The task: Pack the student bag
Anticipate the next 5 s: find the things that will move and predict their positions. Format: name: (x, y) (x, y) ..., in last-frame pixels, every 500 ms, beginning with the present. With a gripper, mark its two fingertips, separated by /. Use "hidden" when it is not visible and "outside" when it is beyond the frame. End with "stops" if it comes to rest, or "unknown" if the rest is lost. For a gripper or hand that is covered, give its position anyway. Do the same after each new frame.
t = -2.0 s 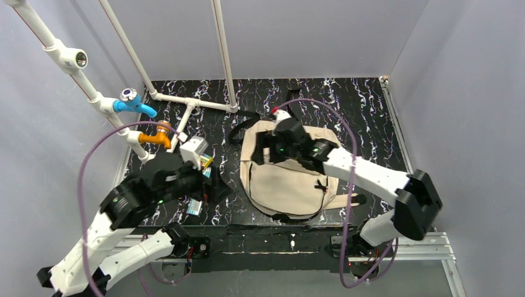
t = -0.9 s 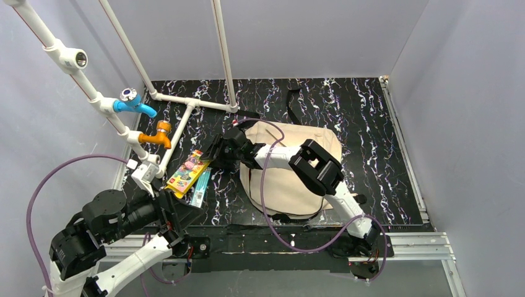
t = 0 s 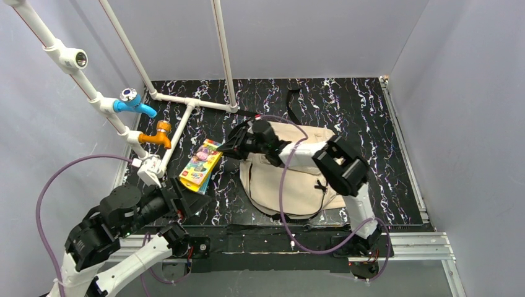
colourful yellow box: (202, 165) (251, 142) (258, 140) (258, 139) (261, 147) (269, 164) (278, 172) (287, 168) (296, 161) (315, 164) (331, 173)
robot's left gripper: (193, 197)/(211, 196) (222, 176)/(237, 161) (246, 156)/(253, 145) (247, 145)/(248, 143) (240, 159)/(241, 157) (256, 173)/(257, 172) (262, 176)/(263, 175) (266, 174)/(267, 173) (252, 167)/(266, 163) (245, 163)/(264, 161) (281, 150)/(300, 162)
robot's right gripper: (218, 149)/(220, 151) (273, 131)/(273, 133) (278, 132)/(278, 135) (281, 128)/(280, 131) (275, 148)/(280, 152) (279, 170)/(279, 171) (289, 177)/(286, 179) (295, 173)/(292, 174) (296, 165)/(296, 166) (311, 161)/(312, 164) (333, 162)/(335, 164)

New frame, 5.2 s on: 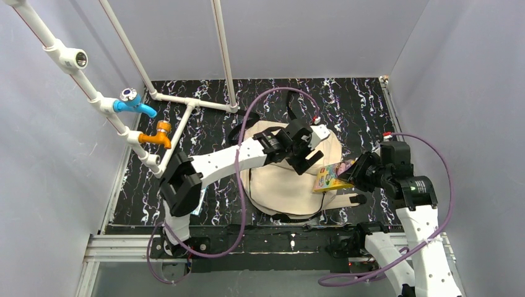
colourful yellow box: (337, 176) (325, 187) (316, 185) (316, 184) (314, 185) (320, 178) (325, 192) (321, 196) (318, 199) stops
robot's left gripper: (293, 149)/(306, 166) (296, 149)/(302, 158) (296, 149)/(305, 162) (293, 149)/(305, 166) (292, 147)/(293, 148) (293, 147)/(301, 158) (291, 152)/(303, 170) (299, 162)/(308, 173) (293, 177)/(299, 182) (295, 160)/(303, 170) (286, 154)/(292, 169)
robot's right gripper: (340, 176)/(343, 178) (330, 186)/(332, 188) (322, 185)/(324, 187) (321, 184)/(323, 186) (319, 185)/(320, 187) (326, 178)/(328, 180) (328, 193)/(330, 195) (324, 196)/(325, 198) (322, 200)/(324, 202) stops

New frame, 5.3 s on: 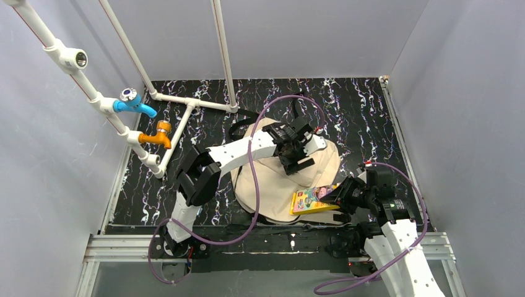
colourful yellow box: (317, 199) (317, 199) (318, 194) (314, 180) (311, 168) (313, 158) (311, 156) (304, 159) (303, 160) stops
robot's left gripper: (286, 156)/(293, 173) (286, 155)/(293, 172) (291, 154)/(291, 156) (289, 146)/(290, 148) (293, 140)/(294, 142) (299, 144)/(300, 145) (301, 147)/(303, 148) (297, 151)/(298, 152) stops
robot's right gripper: (321, 199)/(323, 202) (321, 199)/(323, 201) (322, 196)/(323, 198) (319, 186)/(321, 189) (319, 166)/(319, 168) (322, 159)/(322, 161) (309, 155)/(310, 157) (292, 160)/(293, 162) (299, 163)/(308, 171) (304, 168)/(306, 170) (301, 170)/(301, 170)

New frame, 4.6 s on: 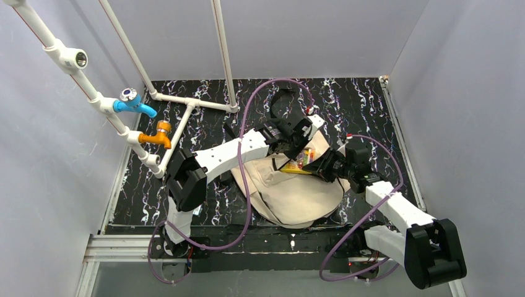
colourful yellow box: (301, 161) (299, 162) (299, 162) (297, 161) (295, 160) (294, 158) (295, 158) (296, 157) (299, 153) (301, 150) (303, 148)
robot's left gripper: (295, 152)/(297, 153) (294, 152)/(295, 153) (294, 153)/(295, 154) (293, 152)/(294, 154) (291, 152)/(293, 153) (291, 155)/(292, 156) (292, 154)/(293, 155) (294, 152)/(295, 154) (295, 151)/(295, 153) (298, 149)/(299, 151) (302, 139)/(303, 141)
robot's right gripper: (304, 168)/(306, 170) (301, 170)/(301, 170) (301, 167)/(305, 170) (302, 161)/(305, 164) (301, 163)/(302, 165) (296, 161)/(298, 162) (296, 154)/(302, 159) (301, 162)/(306, 166) (304, 155)/(305, 157) (306, 155)/(313, 160) (313, 154)/(326, 158)

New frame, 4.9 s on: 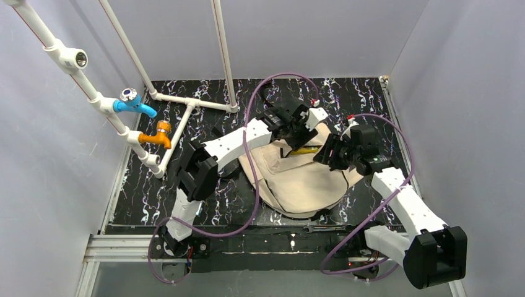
slim light blue pack: (199, 191) (199, 191) (199, 191) (199, 191) (199, 191) (202, 192) (207, 193) (211, 193) (214, 193) (219, 191) (226, 186)
robot's left gripper: (295, 137)/(302, 146) (258, 159)/(272, 171) (218, 197)/(238, 201) (189, 202)/(216, 198) (189, 200)/(214, 195) (197, 199)/(221, 194) (203, 194)/(227, 187) (201, 199)/(221, 194) (210, 201)/(220, 198) (216, 199)/(225, 196) (223, 193)/(231, 190)
robot's right gripper: (314, 158)/(324, 161) (309, 154)/(312, 155) (309, 147)/(314, 149) (309, 150)/(318, 151) (302, 157)/(311, 158) (302, 158)/(311, 158) (302, 160)/(311, 160) (302, 160)/(311, 160) (300, 161)/(309, 161) (284, 165)/(292, 166) (243, 177)/(251, 182)

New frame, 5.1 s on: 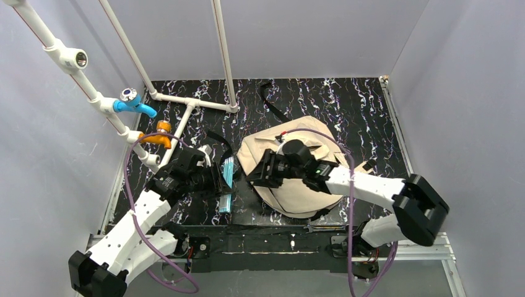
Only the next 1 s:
robot's right gripper: (246, 178)/(253, 182) (229, 171)/(235, 175) (229, 174)/(235, 177)

